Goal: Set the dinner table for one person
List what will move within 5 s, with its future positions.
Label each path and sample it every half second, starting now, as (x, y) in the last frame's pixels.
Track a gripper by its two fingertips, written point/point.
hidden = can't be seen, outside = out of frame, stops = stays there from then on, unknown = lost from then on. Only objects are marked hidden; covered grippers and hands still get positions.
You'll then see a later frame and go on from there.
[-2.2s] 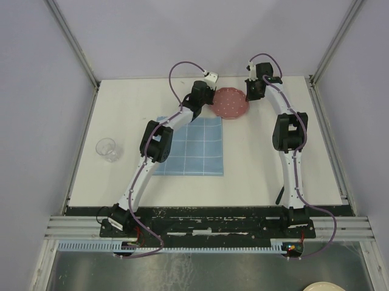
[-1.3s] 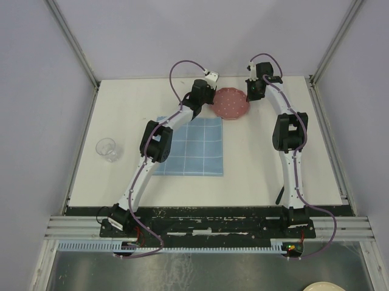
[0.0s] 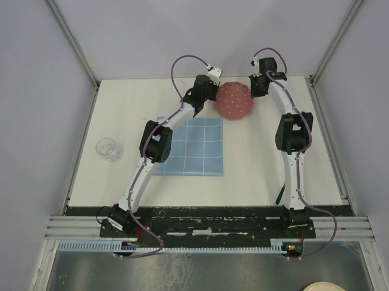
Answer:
pink polka-dot plate: (233, 101) (235, 103) (238, 105) (245, 109) (247, 119) (250, 127) (253, 132) (254, 134) (254, 135) (251, 138) (251, 138)
robot's left gripper: (219, 90)/(219, 90) (220, 90)/(220, 90) (224, 92)/(224, 92) (231, 98)/(231, 98) (233, 107)/(233, 107) (235, 119)/(235, 119) (238, 123)/(238, 123) (238, 125)/(238, 125) (238, 125)/(238, 125) (239, 125)/(246, 132) (235, 126)/(240, 132)
robot's right gripper: (252, 96)/(252, 96) (253, 97)/(253, 97) (257, 101)/(257, 101) (264, 106)/(264, 106) (267, 113)/(267, 113) (269, 125)/(269, 125) (273, 128)/(273, 128) (273, 131)/(273, 131) (273, 131)/(273, 131) (268, 131)/(268, 131) (269, 131)/(269, 131)

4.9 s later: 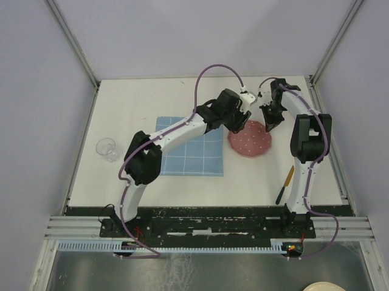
pink polka-dot plate: (250, 138) (255, 137) (260, 136) (260, 136) stops
robot's left gripper: (238, 122)/(244, 129) (233, 133)/(238, 139) (238, 142)/(243, 146) (238, 147)/(244, 150) (240, 144)/(246, 148) (243, 138)/(248, 139) (241, 135)/(248, 136) (235, 139)/(244, 140) (240, 146)/(248, 147) (242, 140)/(244, 140) (242, 140)/(244, 140)
robot's right gripper: (268, 131)/(268, 131) (277, 131)/(277, 131) (279, 131)/(279, 131) (279, 131)/(279, 131) (281, 131)/(281, 131) (281, 131)/(281, 131) (281, 131)/(281, 131) (281, 131)/(281, 131) (281, 132)/(281, 132) (283, 136)/(283, 136) (282, 136)/(282, 136)

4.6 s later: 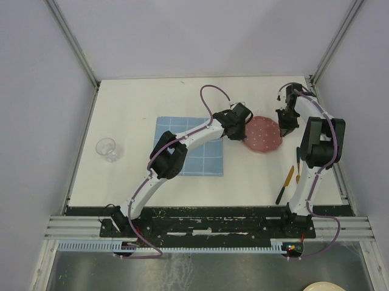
pink polka-dot plate: (262, 134) (262, 134) (261, 134) (258, 136) (260, 148) (260, 150) (259, 150) (254, 149) (248, 146) (238, 141) (226, 136)
robot's left gripper: (242, 140)/(243, 140) (242, 140)/(244, 140) (241, 139)/(242, 139) (238, 138)/(239, 138) (242, 141)/(242, 141) (240, 140)/(241, 140) (240, 140)/(240, 140) (237, 138)/(237, 138) (237, 134)/(237, 134) (221, 133)/(222, 133) (209, 126)/(209, 126)
robot's right gripper: (283, 136)/(283, 136) (282, 136)/(282, 136) (281, 136)/(281, 136) (277, 138)/(277, 138) (267, 137)/(267, 137) (271, 135)/(277, 135) (272, 140)/(276, 140) (270, 142)/(270, 142) (270, 133)/(270, 133) (252, 134)/(252, 134) (239, 125)/(239, 125)

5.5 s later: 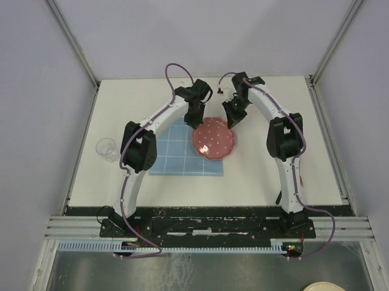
pink polka-dot plate: (213, 139) (200, 139) (190, 144) (187, 146) (184, 147) (184, 146) (188, 144) (188, 144) (187, 144) stops
robot's left gripper: (197, 128)/(197, 128) (183, 128)/(183, 128) (174, 134)/(175, 134) (167, 135)/(168, 135) (169, 134)/(170, 134) (171, 133)/(171, 133) (173, 131)/(173, 131) (175, 130)/(176, 130) (175, 131)/(175, 131) (172, 132)/(173, 132) (171, 133)/(171, 133)
robot's right gripper: (228, 128)/(228, 128) (214, 128)/(214, 128) (206, 133)/(206, 133) (199, 137)/(199, 137) (200, 139)/(200, 139) (202, 139)/(202, 139) (205, 137)/(205, 137) (206, 136)/(206, 136) (206, 136)/(206, 136) (204, 135)/(204, 135) (202, 136)/(202, 136)

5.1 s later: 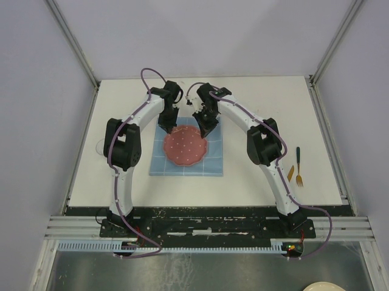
pink polka-dot plate: (185, 145) (185, 145) (185, 145) (185, 147) (184, 153) (184, 155) (184, 155) (185, 154) (186, 152) stops
robot's left gripper: (171, 132)/(171, 132) (171, 132)/(171, 132) (171, 132)/(172, 132) (172, 130)/(174, 130) (172, 122)/(176, 123) (172, 122)/(176, 123) (172, 122)/(176, 123) (172, 120)/(177, 121) (171, 115)/(177, 116) stops

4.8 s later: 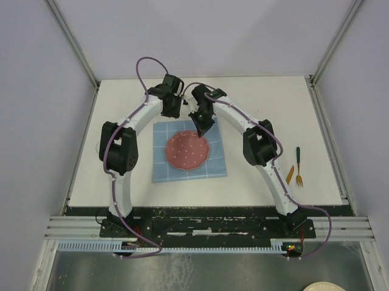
robot's left gripper: (171, 116)/(177, 117) (171, 117)/(177, 117) (171, 107)/(178, 108) (167, 105)/(174, 107) (152, 113)/(161, 115) (119, 131)/(130, 133) (100, 144)/(111, 144) (107, 141)/(117, 141) (110, 141)/(120, 140) (112, 143)/(120, 142) (116, 144)/(116, 144)
robot's right gripper: (200, 136)/(200, 136) (200, 136)/(201, 135) (203, 132)/(207, 129) (227, 115)/(231, 113) (255, 136)/(259, 134) (265, 138)/(270, 137) (270, 135)/(274, 133) stops

